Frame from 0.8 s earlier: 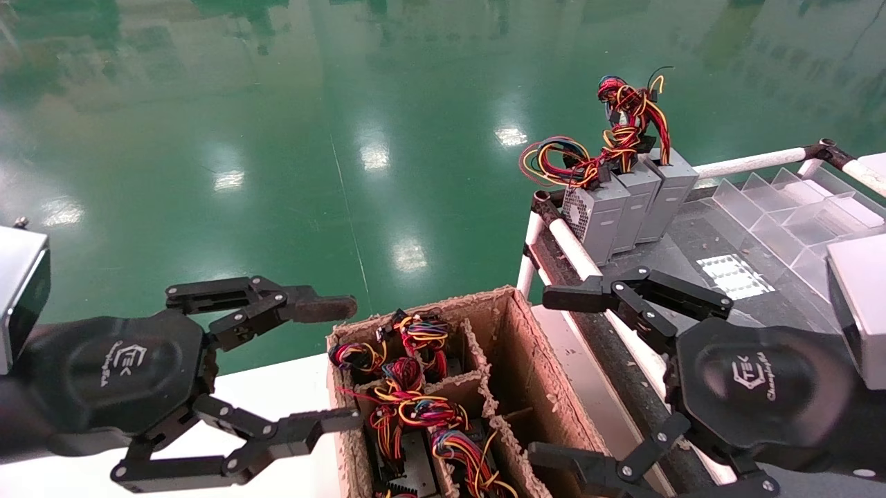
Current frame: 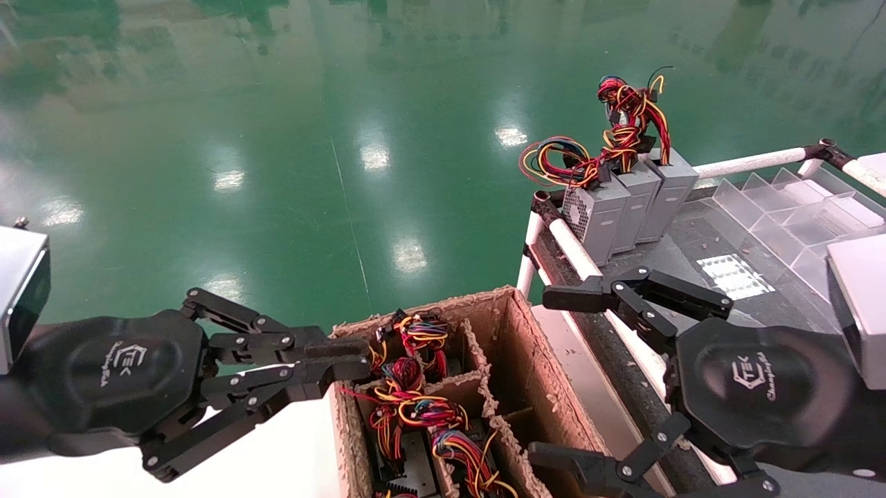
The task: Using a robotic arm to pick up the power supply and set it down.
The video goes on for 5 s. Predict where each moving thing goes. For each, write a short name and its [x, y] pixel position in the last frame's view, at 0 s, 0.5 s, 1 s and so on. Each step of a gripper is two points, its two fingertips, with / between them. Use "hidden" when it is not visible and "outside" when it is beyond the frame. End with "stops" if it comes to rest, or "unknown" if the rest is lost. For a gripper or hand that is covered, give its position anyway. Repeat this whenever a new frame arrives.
robot's left gripper: [370, 374]/[368, 346] [370, 365]/[370, 354] [369, 383]/[367, 338] [359, 419]/[354, 311] [346, 444]/[342, 295] stops
robot's right gripper: [561, 456]/[563, 334] [561, 457]/[563, 335] [546, 483]/[551, 376] outside outside outside outside outside outside [471, 497]/[472, 485] [560, 318]/[562, 309]

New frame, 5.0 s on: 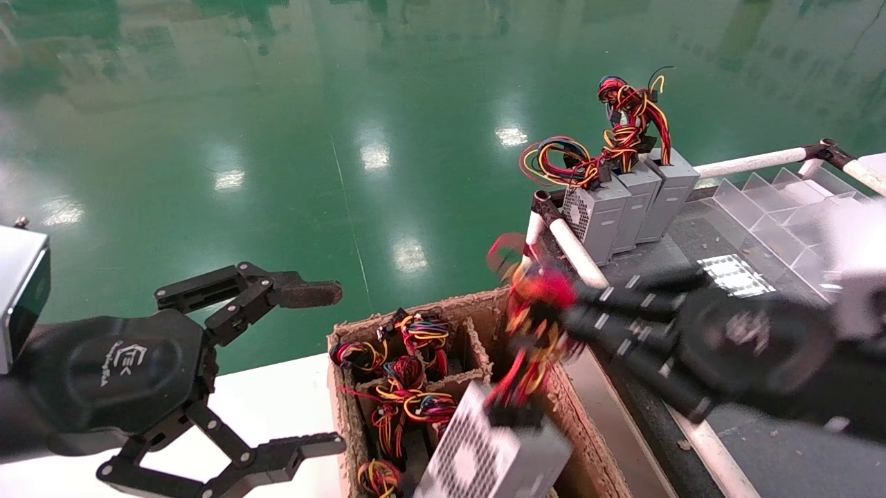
grey power supply with coloured cables: [500, 429] [651, 228] [668, 250] [685, 273] [690, 288] [647, 256] [623, 232] [616, 228] [611, 238] stops
robot's right gripper: [560, 318]/[562, 309] [713, 168]/[717, 162] [829, 181]/[834, 176] [781, 214]/[785, 208] [708, 213]/[711, 208] [650, 184]/[653, 179] [620, 156]/[623, 151] [610, 157]/[614, 152] [620, 157]/[628, 147] [642, 112]/[667, 88] [636, 141]/[672, 98]

